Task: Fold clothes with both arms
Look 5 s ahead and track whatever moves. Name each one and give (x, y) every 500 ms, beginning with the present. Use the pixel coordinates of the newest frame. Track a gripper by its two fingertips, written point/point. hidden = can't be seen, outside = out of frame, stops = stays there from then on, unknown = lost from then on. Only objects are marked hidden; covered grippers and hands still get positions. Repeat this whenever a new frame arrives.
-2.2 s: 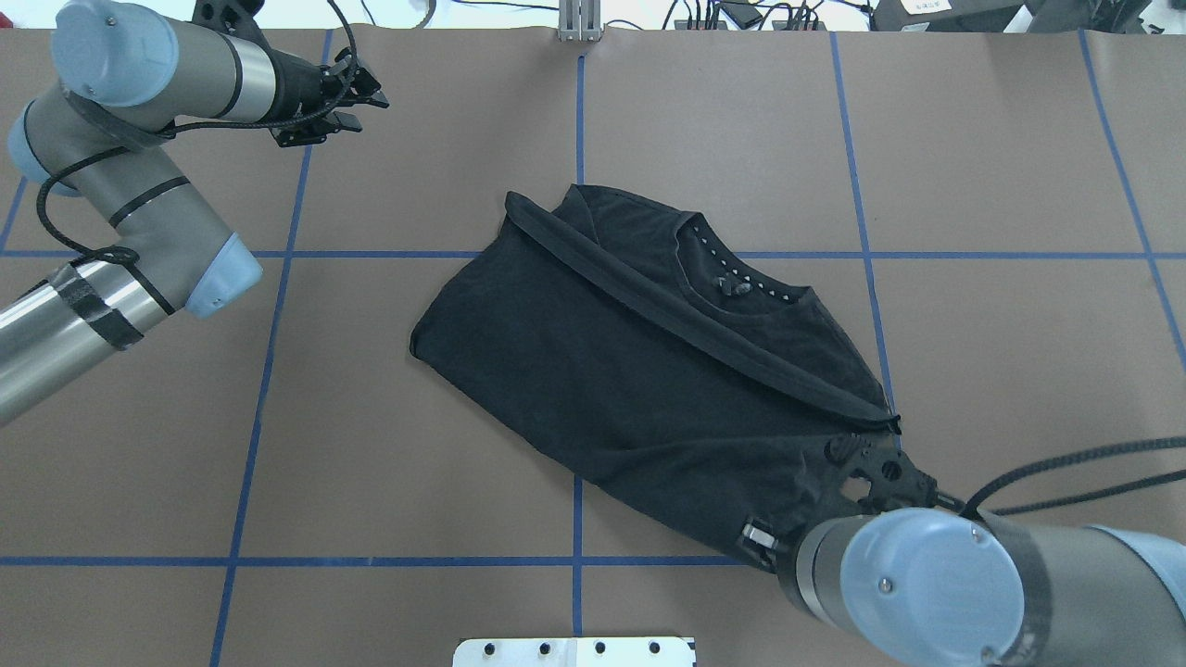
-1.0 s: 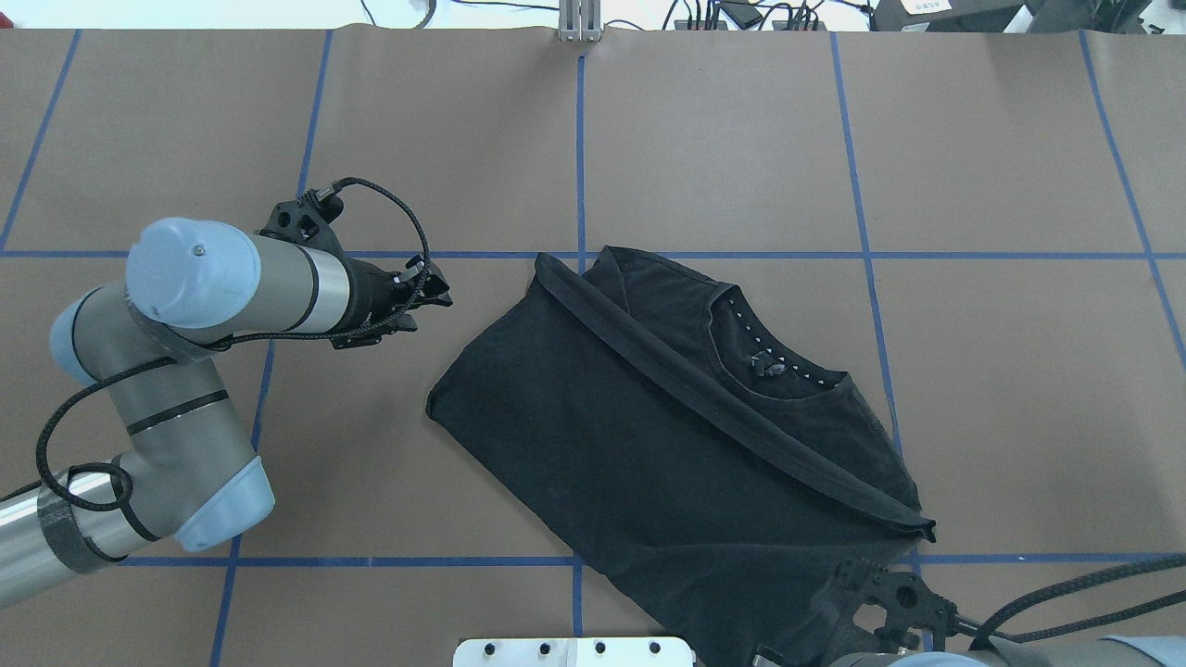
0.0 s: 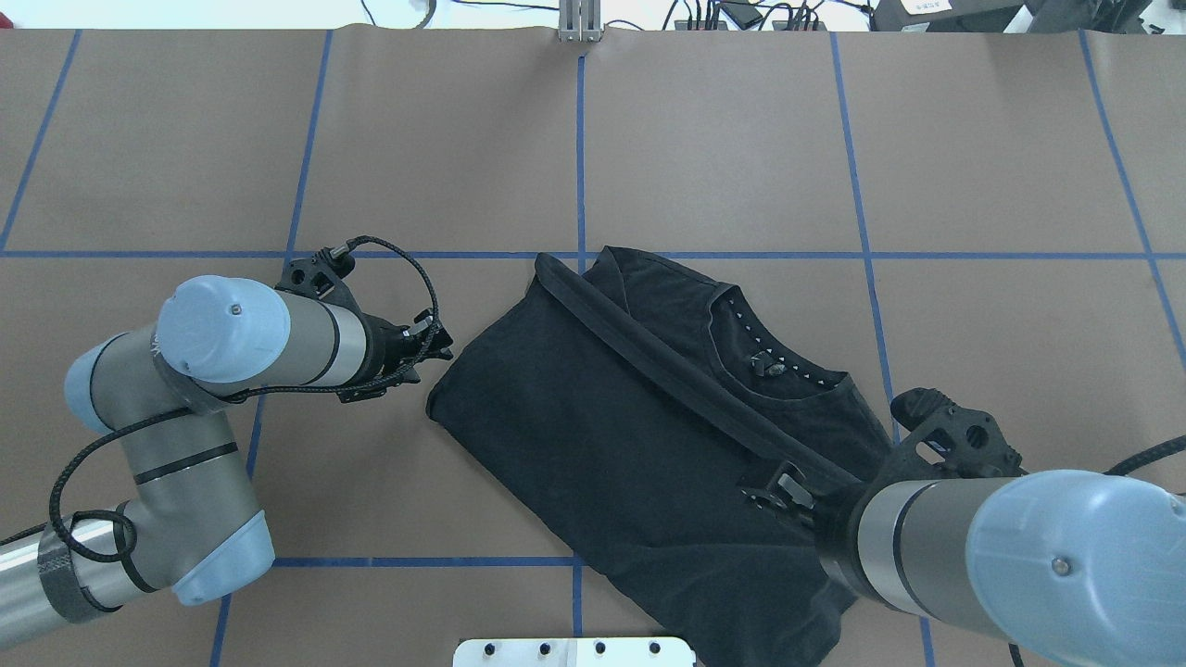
dark T-shirt: (682, 450) (682, 450) (682, 450) (682, 450) (681, 448) (672, 436) (663, 423) (623, 363) (582, 302) (574, 294) (567, 286)
robot's left gripper: (416, 374)/(446, 352) (417, 377)/(445, 357) (419, 387)/(446, 367) (425, 415)/(453, 395) (427, 423)/(452, 406) (440, 413)/(444, 411) (441, 347)/(441, 347) (456, 206)/(456, 205) (447, 105)/(448, 104) (451, 73)/(475, 61) (399, 123)/(439, 104)
robot's right gripper: (756, 501)/(836, 565) (756, 489)/(836, 553) (757, 487)/(836, 550) (757, 484)/(836, 547) (759, 482)/(837, 545) (759, 480)/(837, 543) (762, 473)/(839, 537) (767, 459)/(843, 524) (769, 441)/(844, 504) (716, 419)/(786, 476) (675, 427)/(755, 463)

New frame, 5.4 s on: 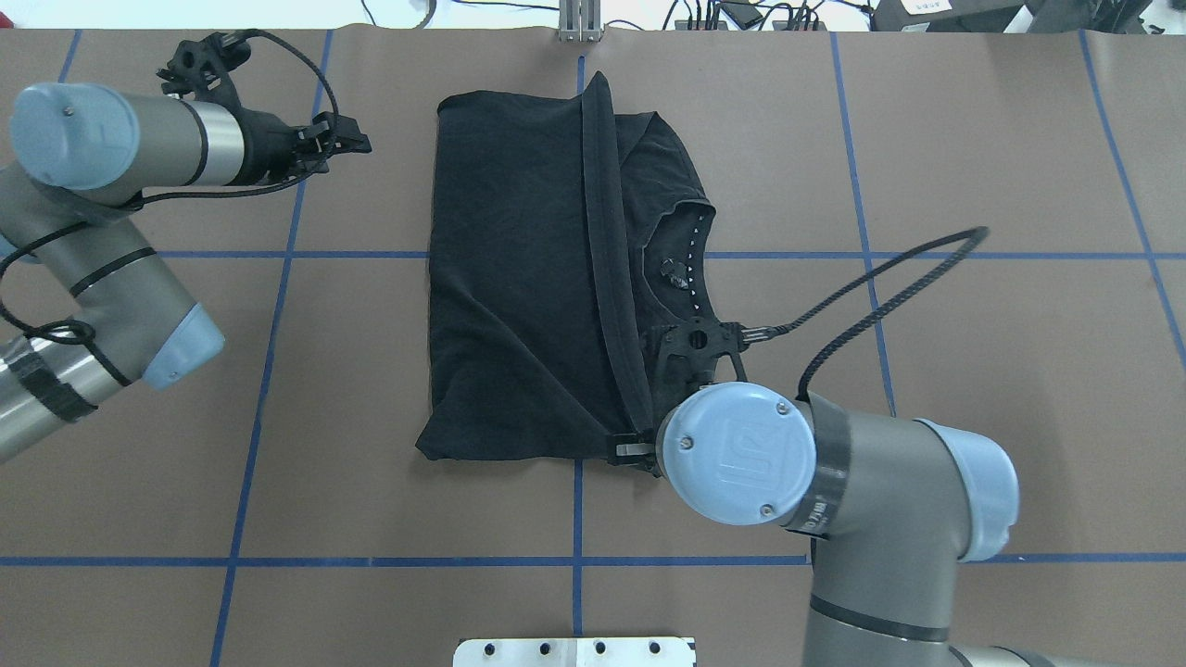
dark T-shirt: (561, 280) (561, 280) (561, 280) (561, 280) (561, 280) (562, 281) (573, 298) (586, 320) stops
robot's left gripper: (327, 165)/(366, 147) (289, 186)/(328, 168) stops
robot's right gripper: (638, 448)/(720, 442) (625, 445)/(679, 416) (642, 448)/(671, 431) (632, 454)/(661, 436) (632, 463)/(657, 447) (652, 442)/(653, 442) (705, 470)/(706, 469) (708, 511)/(710, 510) (682, 483)/(742, 475) (644, 441)/(716, 427) (664, 449)/(707, 427)

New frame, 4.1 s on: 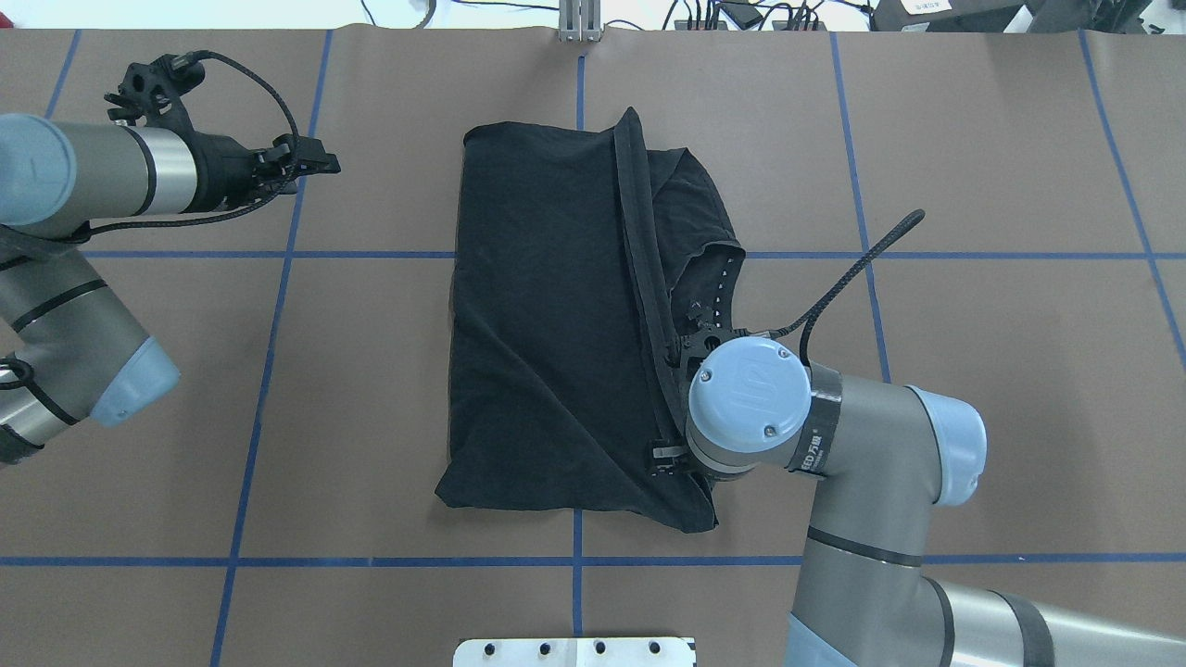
dark T-shirt: (587, 322) (587, 322) (587, 322) (587, 322) (587, 322) (589, 322) (615, 357) (626, 372) stops
robot's right gripper: (674, 469)/(746, 459) (644, 439)/(711, 422) (669, 456)/(709, 433) (674, 474)/(708, 451) (687, 463)/(696, 457) (698, 449)/(698, 449) (743, 515)/(744, 515) (731, 515)/(770, 507) (686, 478)/(757, 460) (680, 452)/(749, 432) (692, 450)/(760, 430)

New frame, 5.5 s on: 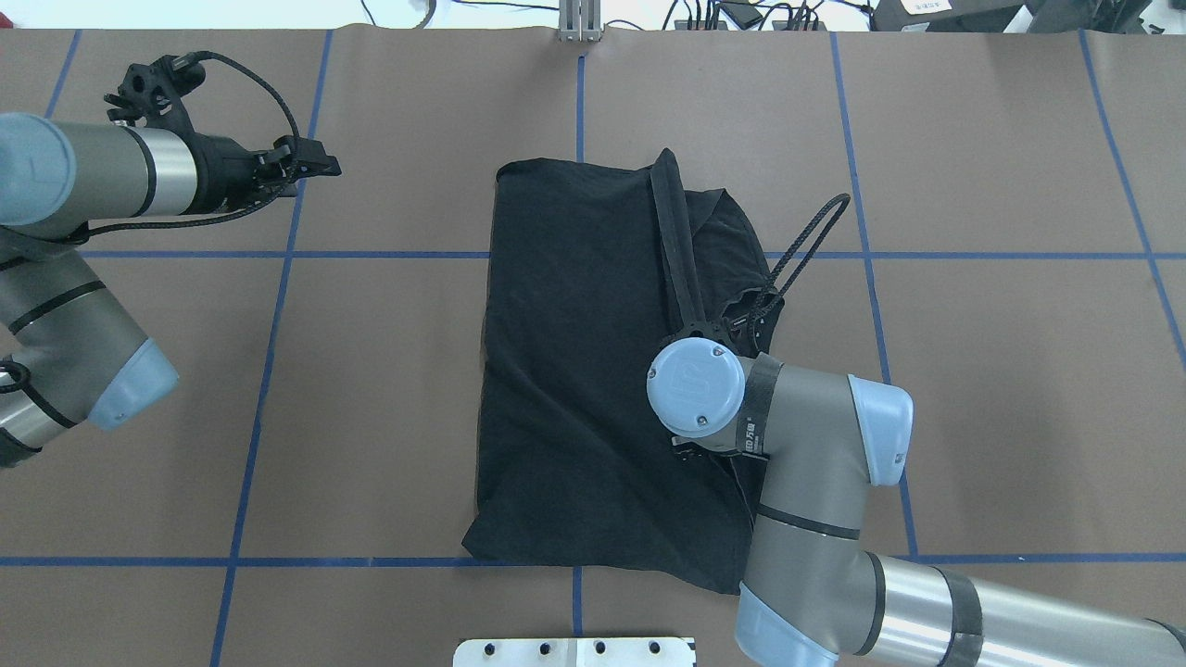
robot's right gripper: (711, 448)/(778, 427) (786, 442)/(854, 415) (781, 431)/(851, 403) (703, 418)/(768, 391) (707, 409)/(770, 379) (721, 384)/(783, 353) (722, 339)/(783, 309) (753, 302)/(814, 268) (691, 271)/(754, 242) (663, 283)/(722, 256) (687, 281)/(746, 253)

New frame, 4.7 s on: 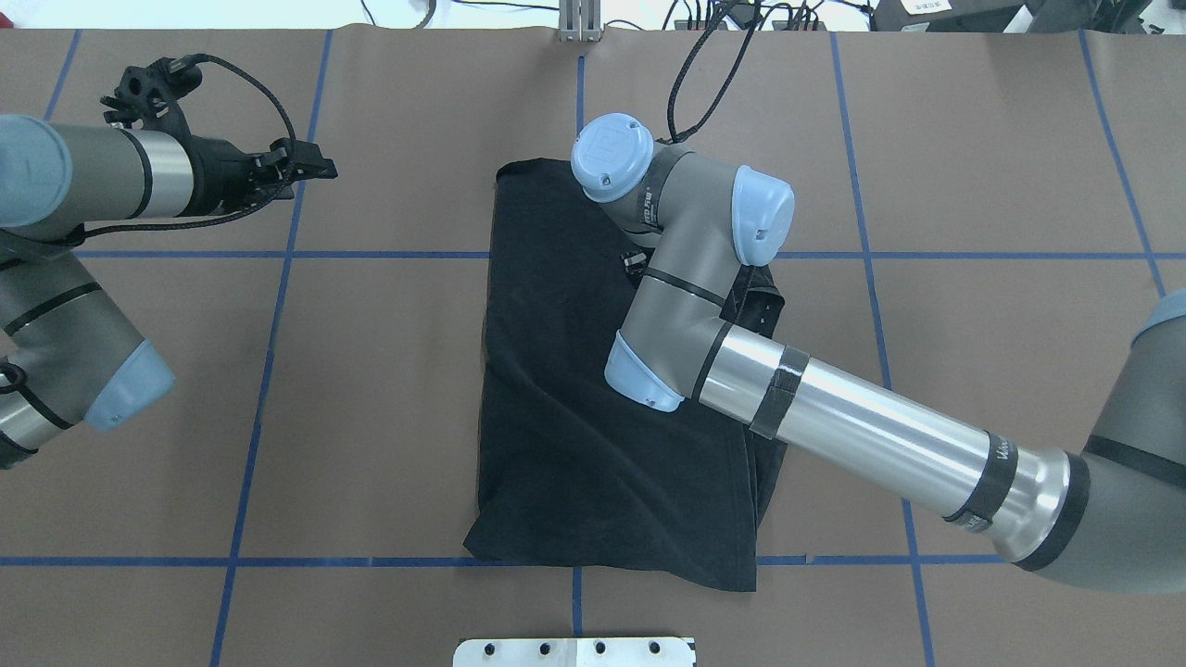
robot's right gripper: (668, 285)/(727, 258) (705, 274)/(763, 245) (767, 260)/(826, 227) (733, 274)/(805, 270) (707, 359)/(764, 407) (724, 442)/(762, 504) (724, 490)/(760, 552) (722, 517)/(757, 573) (723, 514)/(757, 566) (724, 514)/(755, 561) (736, 534)/(741, 541)

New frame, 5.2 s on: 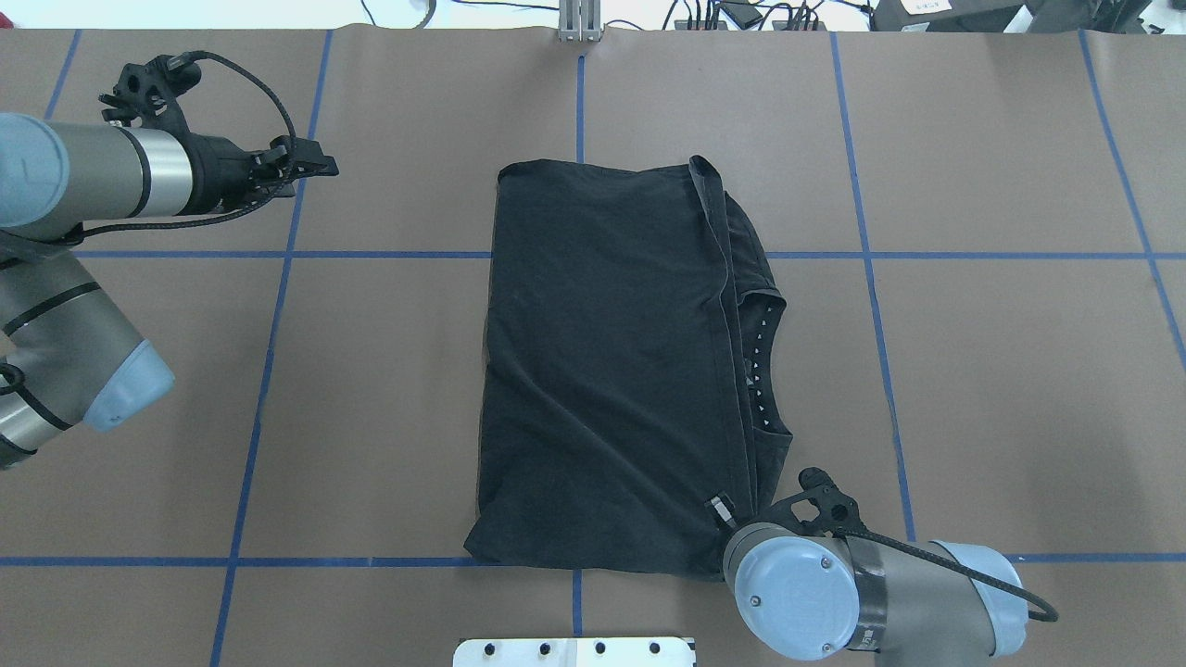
dark T-shirt: (626, 372) (626, 372) (626, 372) (628, 374) (629, 374) (630, 375) (630, 376) (632, 376) (632, 356) (632, 335) (631, 313)
robot's left gripper: (294, 187)/(334, 168) (307, 198)/(346, 173) (385, 303)/(417, 268) (427, 452)/(457, 417) (443, 549)/(475, 518) (470, 564)/(502, 534) (485, 556)/(503, 540) (504, 556)/(505, 555) (522, 581)/(523, 580) (504, 450)/(505, 448) (495, 309)/(496, 307)
robot's right gripper: (736, 537)/(739, 541) (735, 532)/(738, 537) (738, 533)/(741, 537) (739, 536)/(743, 540) (743, 536)/(746, 540) (744, 537)/(748, 541) (748, 537)/(752, 541) (746, 538)/(750, 542) (766, 542)/(769, 547) (772, 435)/(775, 439) (738, 305)/(742, 309)

